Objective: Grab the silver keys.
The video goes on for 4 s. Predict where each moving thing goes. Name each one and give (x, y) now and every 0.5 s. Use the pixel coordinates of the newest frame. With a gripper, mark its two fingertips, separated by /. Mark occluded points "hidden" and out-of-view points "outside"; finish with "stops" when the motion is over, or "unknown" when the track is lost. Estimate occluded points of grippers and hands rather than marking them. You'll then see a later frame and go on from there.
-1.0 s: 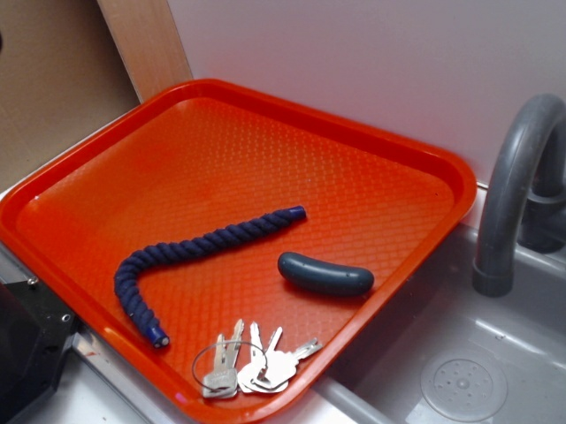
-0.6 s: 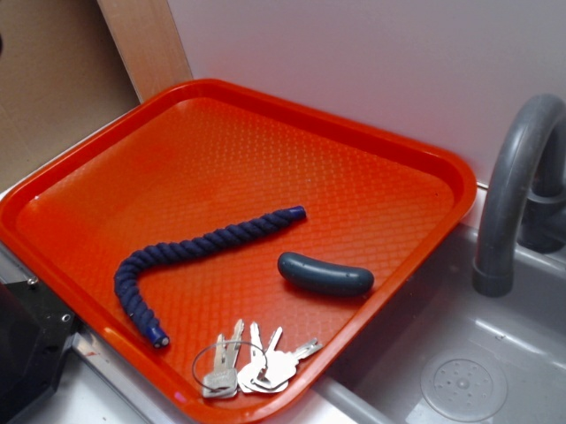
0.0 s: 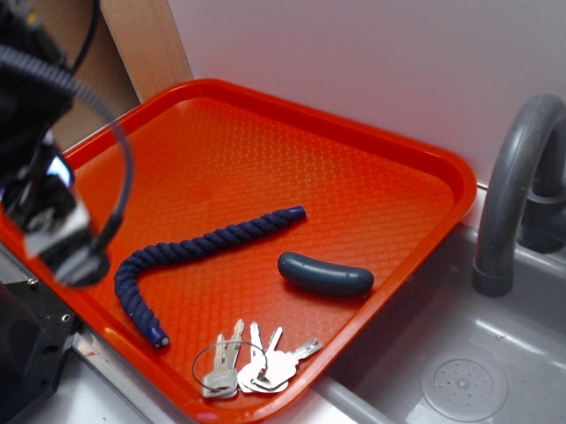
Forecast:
silver keys on a wire ring: (253, 364) (253, 364) (253, 364) (253, 364) (253, 364) (246, 365) (233, 361) (175, 269) (95, 125)
robot's right gripper: (61, 199)/(72, 266) (99, 272)/(90, 336) (188, 359)/outside (252, 356)/outside (260, 370)/(268, 405) (240, 378)/(243, 400) (218, 358)/(221, 379) (190, 268)/(197, 284) (123, 77)/(137, 85)

